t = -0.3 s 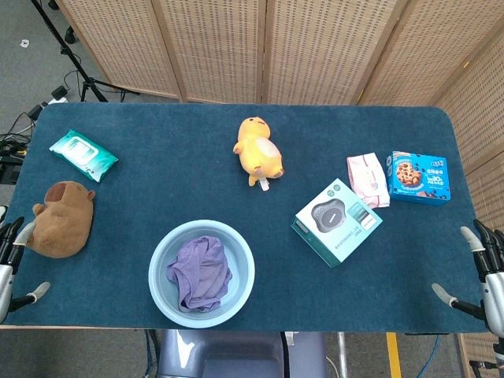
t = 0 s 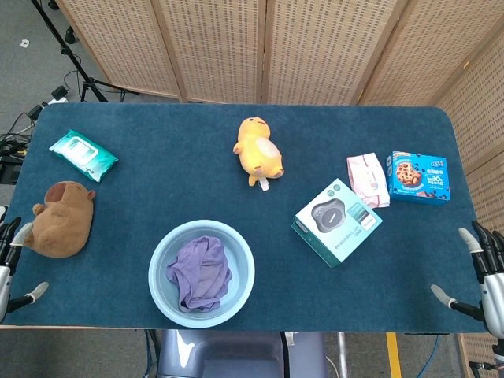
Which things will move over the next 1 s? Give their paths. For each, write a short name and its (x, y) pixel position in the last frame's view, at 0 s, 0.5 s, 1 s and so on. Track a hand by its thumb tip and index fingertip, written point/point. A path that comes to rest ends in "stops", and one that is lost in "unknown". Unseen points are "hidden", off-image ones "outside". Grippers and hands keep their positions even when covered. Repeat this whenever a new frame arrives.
left hand: (47, 283)/(31, 224) (43, 270)/(18, 210) (58, 275)/(46, 223)

